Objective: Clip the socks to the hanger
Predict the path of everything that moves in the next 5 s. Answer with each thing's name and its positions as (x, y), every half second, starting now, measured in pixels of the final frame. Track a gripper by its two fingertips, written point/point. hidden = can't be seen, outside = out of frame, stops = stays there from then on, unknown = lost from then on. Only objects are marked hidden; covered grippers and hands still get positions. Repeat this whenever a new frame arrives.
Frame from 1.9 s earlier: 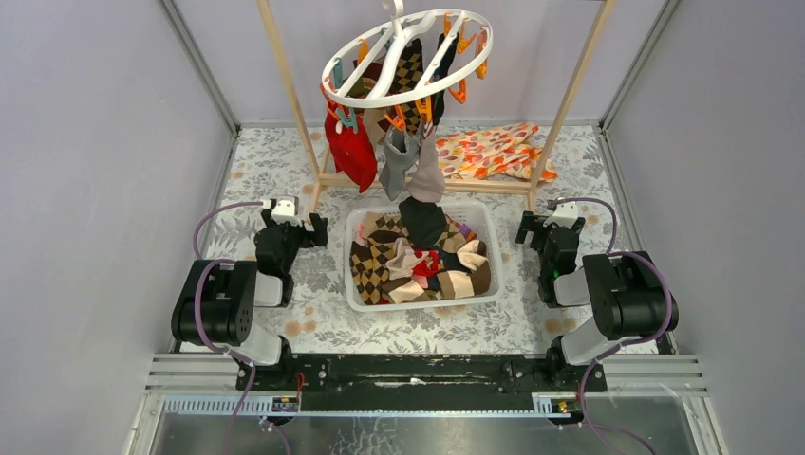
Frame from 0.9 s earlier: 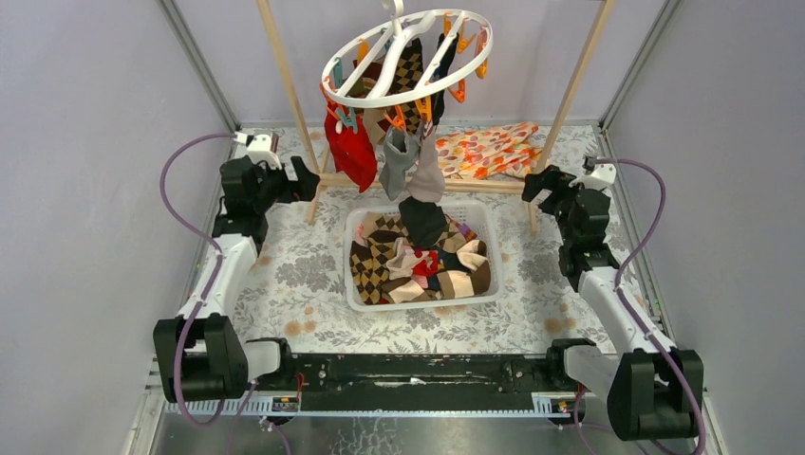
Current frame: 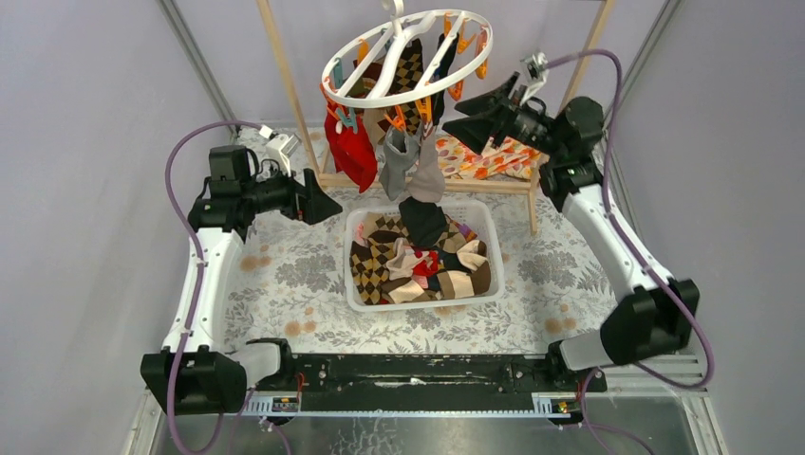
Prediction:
robot's left gripper: (319, 197)/(342, 208) (326, 202)/(346, 215) (326, 199)/(347, 213) (325, 197)/(346, 212) (325, 197)/(346, 213) (324, 190)/(345, 205) (330, 161)/(351, 177) (353, 132)/(374, 141) (365, 122)/(384, 130) (370, 119)/(383, 122) (374, 116)/(376, 117)
robot's right gripper: (444, 124)/(455, 105) (458, 120)/(457, 104) (460, 110)/(457, 99) (453, 106)/(452, 99) (450, 95)/(450, 94) (421, 124)/(421, 124) (387, 141)/(388, 141) (376, 138)/(377, 138) (368, 140)/(369, 139) (367, 140)/(368, 140) (358, 169)/(384, 158)

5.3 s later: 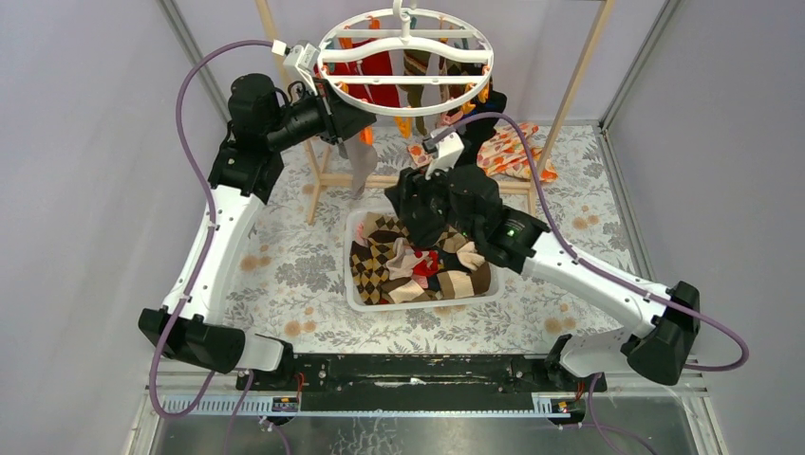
beige sock with red cuff: (411, 261) (411, 261) (411, 261) (411, 261) (397, 261) (378, 262) (398, 254) (413, 248) (410, 250) (404, 253) (398, 255)
robot's right gripper: (386, 190)/(412, 180) (410, 236)/(432, 228) (391, 249)/(414, 239) (398, 239)/(403, 238) (383, 224)/(383, 224) (382, 214)/(382, 214) (426, 219)/(431, 219) (428, 238)/(453, 217) (406, 291)/(419, 265) (399, 273)/(410, 251) (394, 256)/(394, 256)

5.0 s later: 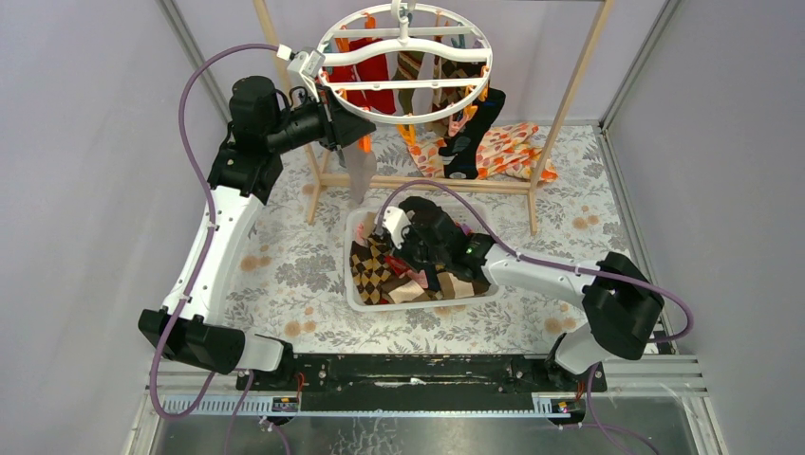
beige sock with red cuff: (399, 255) (374, 244) (371, 249) (384, 242) (391, 237) (382, 232) (372, 227) (377, 226) (374, 205) (374, 196) (371, 193)
robot's right gripper: (394, 255)/(394, 255) (356, 254)/(359, 249) (358, 272)/(369, 249) (373, 277)/(379, 256) (367, 281)/(372, 261) (362, 258)/(362, 258) (361, 209)/(361, 209) (371, 204)/(371, 204) (367, 180)/(367, 180) (366, 171)/(366, 171) (364, 166)/(364, 166)

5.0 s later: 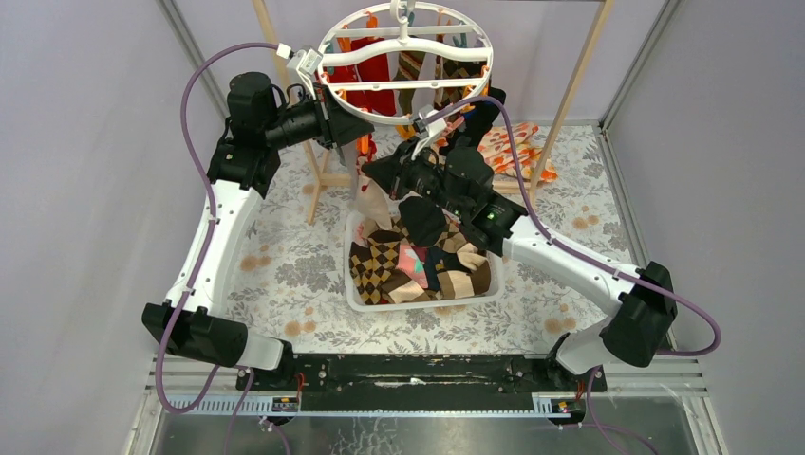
beige sock with red cuff: (371, 192) (366, 194) (372, 176) (381, 155) (385, 153) (386, 155) (390, 155) (389, 153) (347, 156) (374, 155) (360, 141)
robot's left gripper: (371, 125)/(373, 126) (371, 125)/(373, 126) (360, 122)/(382, 129) (357, 121)/(380, 130) (355, 125)/(379, 134) (351, 125)/(376, 135) (351, 132)/(374, 143) (345, 125)/(369, 138) (368, 115)/(391, 126) (371, 117)/(393, 124) (375, 112)/(395, 116)
robot's right gripper: (364, 165)/(364, 165) (360, 159)/(360, 159) (361, 154)/(361, 154) (358, 155)/(378, 145) (426, 143)/(443, 135) (410, 139)/(424, 132) (412, 127)/(415, 125) (396, 130)/(400, 128) (374, 136)/(379, 134) stops

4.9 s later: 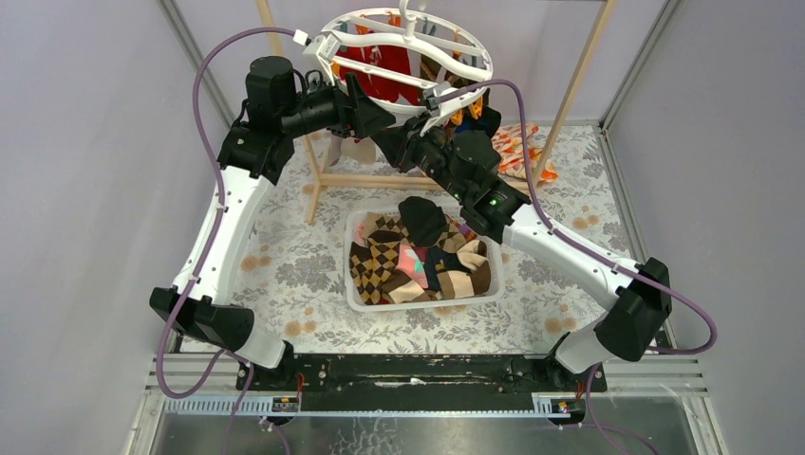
robot's right gripper: (372, 134)/(377, 132) (369, 131)/(374, 129) (364, 155)/(384, 146) (359, 242)/(374, 230) (350, 257)/(364, 249) (344, 249)/(355, 246) (346, 246)/(346, 246) (339, 242)/(354, 237) (343, 257)/(348, 256) (347, 254)/(347, 254) (389, 239)/(389, 239)

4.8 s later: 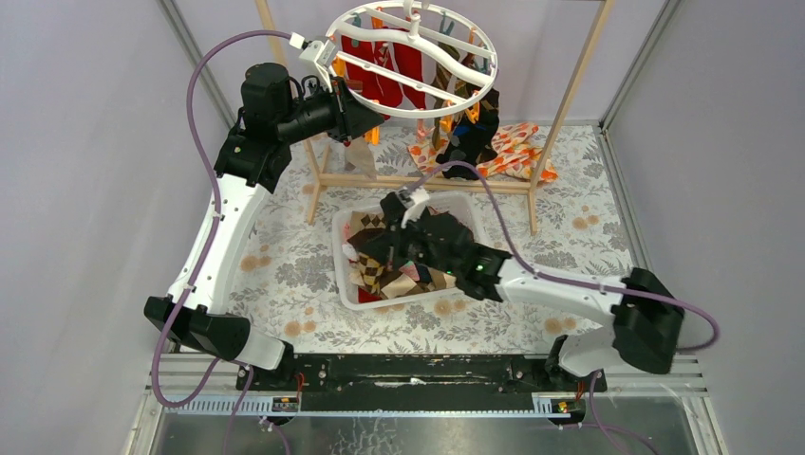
brown argyle sock: (374, 261) (394, 263) (395, 264) (395, 262) (401, 242) (407, 223) (407, 209) (407, 200) (406, 195) (404, 192) (401, 189)
robot's left gripper: (379, 116)/(383, 117) (379, 116)/(383, 118) (380, 118)/(383, 119) (381, 118)/(384, 119) (383, 120)/(386, 121) (391, 119)/(394, 120) stops
robot's right gripper: (362, 247)/(362, 247) (414, 244)/(414, 244) (413, 246)/(423, 246) (416, 242)/(418, 242) (407, 218)/(407, 218) (395, 188)/(395, 188) (395, 166)/(395, 166) (402, 155)/(402, 155) (401, 152)/(401, 152) (402, 145)/(402, 145) (400, 141)/(400, 141)

